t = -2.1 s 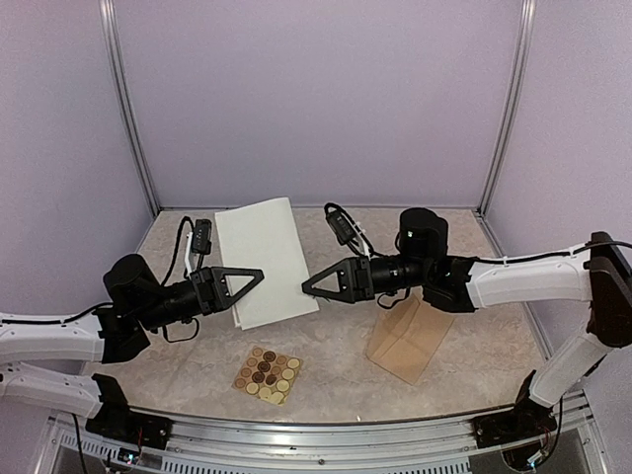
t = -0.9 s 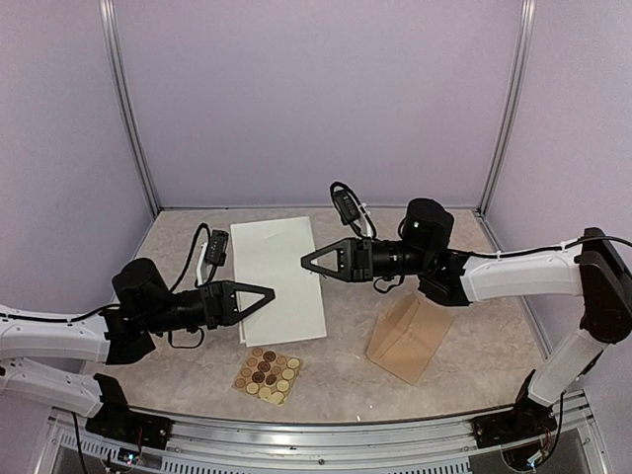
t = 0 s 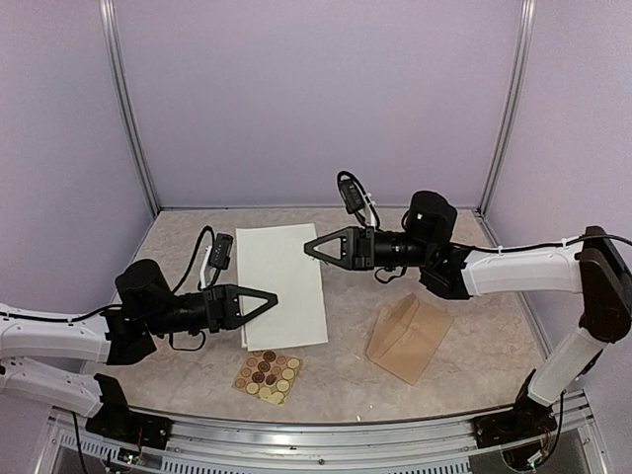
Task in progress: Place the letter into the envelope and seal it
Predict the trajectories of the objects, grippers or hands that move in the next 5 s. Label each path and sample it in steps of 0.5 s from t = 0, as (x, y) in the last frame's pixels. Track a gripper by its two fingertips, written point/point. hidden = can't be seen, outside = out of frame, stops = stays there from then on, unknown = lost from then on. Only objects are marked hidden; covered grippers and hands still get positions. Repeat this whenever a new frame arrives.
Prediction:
cream paper letter: (282, 286) (282, 287) (283, 288) (287, 281) (315, 303) (318, 318) (309, 306) (295, 252) (294, 250) (294, 255) (301, 272)
robot's left gripper: (276, 299)/(276, 299) (277, 300)/(277, 300) (277, 301)/(277, 301) (275, 303)/(279, 306) (246, 236)/(266, 247) (298, 297)/(307, 307) (289, 293)/(289, 294) (262, 242)/(262, 242) (261, 242)/(261, 242) (262, 254)/(265, 256) (266, 258)/(266, 258)
robot's right gripper: (307, 247)/(307, 247) (307, 239)/(307, 239) (309, 235)/(309, 235) (312, 230)/(312, 230) (327, 261)/(327, 260) (318, 277)/(318, 277) (348, 270)/(357, 260) (346, 272)/(350, 265) (336, 260)/(336, 260) (334, 255)/(334, 255) (338, 268)/(338, 268)

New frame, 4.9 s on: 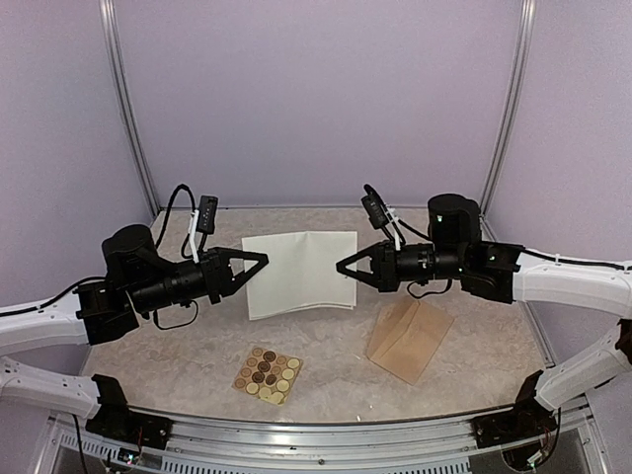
cream paper letter: (301, 272) (297, 276) (286, 281) (283, 285) (282, 288) (281, 292) (282, 294) (282, 297) (283, 300) (283, 303) (285, 307)
robot's left gripper: (265, 257)/(266, 258) (275, 263)/(275, 263) (279, 263)/(280, 263) (282, 267)/(282, 267) (280, 277)/(280, 277) (280, 278)/(282, 279) (281, 279)/(285, 280) (280, 278)/(286, 279) (282, 280)/(284, 281) (281, 283)/(281, 283) (276, 285)/(277, 285)
robot's right gripper: (338, 267)/(338, 267) (317, 271)/(317, 271) (287, 281)/(287, 280) (277, 286)/(278, 285) (273, 298)/(286, 280) (275, 298)/(283, 280) (275, 299)/(282, 281) (275, 300)/(282, 282) (275, 301)/(282, 282) (279, 297)/(289, 278) (319, 265)/(328, 249)

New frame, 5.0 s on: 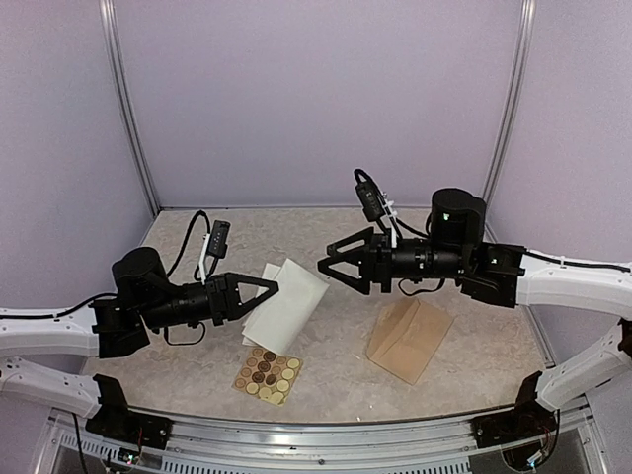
cream paper letter: (285, 307) (288, 315) (290, 317) (289, 317) (289, 320) (289, 323) (287, 325) (286, 327) (286, 328) (286, 335) (285, 343)
robot's left gripper: (277, 286)/(277, 286) (282, 294)/(282, 294) (284, 295)/(285, 296) (282, 292)/(283, 293) (287, 298)/(288, 298) (290, 299)/(290, 299) (292, 302)/(292, 303) (291, 302)/(291, 302) (292, 304)/(292, 305) (294, 311)/(294, 311) (296, 318)/(296, 318)
robot's right gripper: (319, 266)/(327, 252) (311, 286)/(313, 279) (311, 289)/(311, 289) (311, 288)/(311, 287) (306, 293)/(306, 293) (305, 294)/(305, 294) (303, 296)/(304, 296) (303, 299)/(307, 288) (320, 286)/(330, 272) (321, 309)/(327, 294) (322, 325)/(326, 309)

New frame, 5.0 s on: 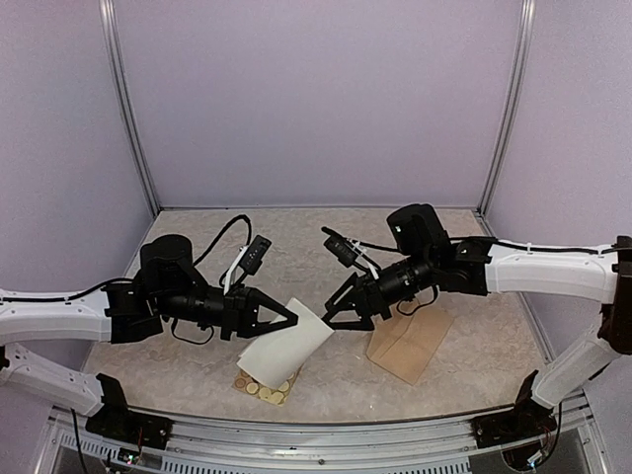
cream paper letter: (285, 343) (284, 344) (281, 312) (278, 297) (273, 295) (270, 291) (270, 289) (268, 287) (265, 286) stops
robot's left gripper: (296, 318)/(296, 318) (296, 320)/(296, 320) (284, 285)/(284, 285) (274, 266)/(274, 266) (270, 265)/(270, 265) (262, 257)/(262, 258) (262, 257)/(262, 257) (259, 254)/(259, 254) (256, 252)/(256, 252) stops
robot's right gripper: (322, 325)/(326, 309) (328, 335)/(335, 317) (350, 289)/(355, 271) (301, 298)/(297, 276) (295, 278)/(295, 277) (299, 291)/(294, 278) (294, 292)/(294, 292) (287, 315)/(284, 306) (285, 321)/(281, 311) (279, 327)/(278, 321) (280, 334)/(276, 324)

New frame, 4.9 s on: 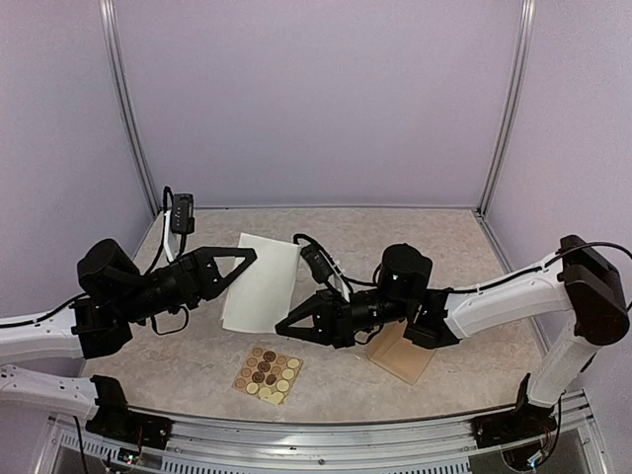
cream paper letter: (261, 283) (264, 293) (266, 294) (270, 291) (274, 295) (272, 296) (269, 294) (267, 296) (265, 297) (295, 316) (313, 326)
brown envelope: (409, 338) (409, 338) (409, 338) (409, 338) (409, 338) (409, 338) (404, 338) (373, 340) (341, 343) stops
robot's left gripper: (254, 252)/(254, 252) (255, 261)/(255, 261) (258, 267)/(258, 267) (263, 276)/(263, 279) (267, 286)/(267, 287) (261, 280)/(261, 280) (263, 283)/(263, 283) (262, 284)/(262, 284) (257, 284)/(257, 284) (286, 306)/(286, 306) (314, 313)/(314, 313)
robot's right gripper: (277, 331)/(276, 329) (294, 297)/(290, 282) (296, 277)/(295, 269) (300, 262)/(300, 262) (302, 274)/(302, 274) (327, 266)/(341, 257) (384, 314)/(410, 311) (370, 337)/(393, 331) (324, 350)/(342, 338) (342, 330)/(363, 324) (360, 343)/(382, 344)

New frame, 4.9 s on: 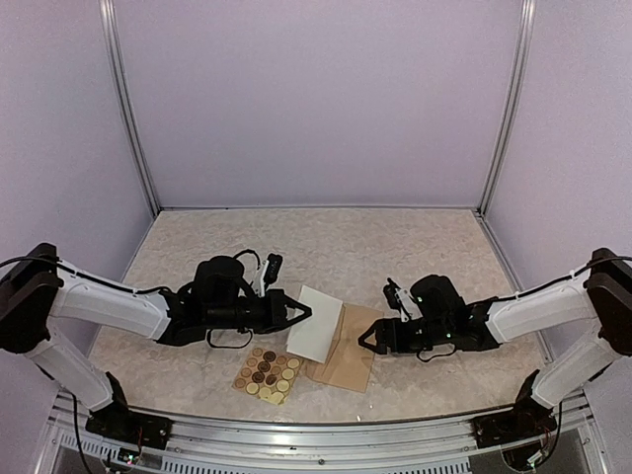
cream paper letter: (314, 324) (312, 332) (309, 339) (305, 342) (302, 342) (299, 342) (298, 342) (293, 343) (293, 344) (298, 344) (303, 345)
brown envelope: (343, 346) (339, 345) (335, 345) (332, 345) (329, 342) (326, 342) (326, 343) (322, 343) stops
robot's left gripper: (310, 312)/(310, 312) (309, 323)/(310, 323) (304, 326)/(304, 326) (300, 335)/(300, 335) (292, 333)/(292, 333) (291, 333)/(291, 333) (291, 334)/(291, 334) (281, 334)/(282, 334) (282, 335)/(282, 335) (288, 340)/(288, 339) (301, 338)/(301, 338)
robot's right gripper: (360, 341)/(382, 341) (358, 344)/(377, 346) (353, 342)/(369, 344) (350, 340)/(366, 343) (349, 339)/(365, 343) (347, 347)/(358, 348) (342, 347)/(351, 347) (338, 344)/(347, 345) stops

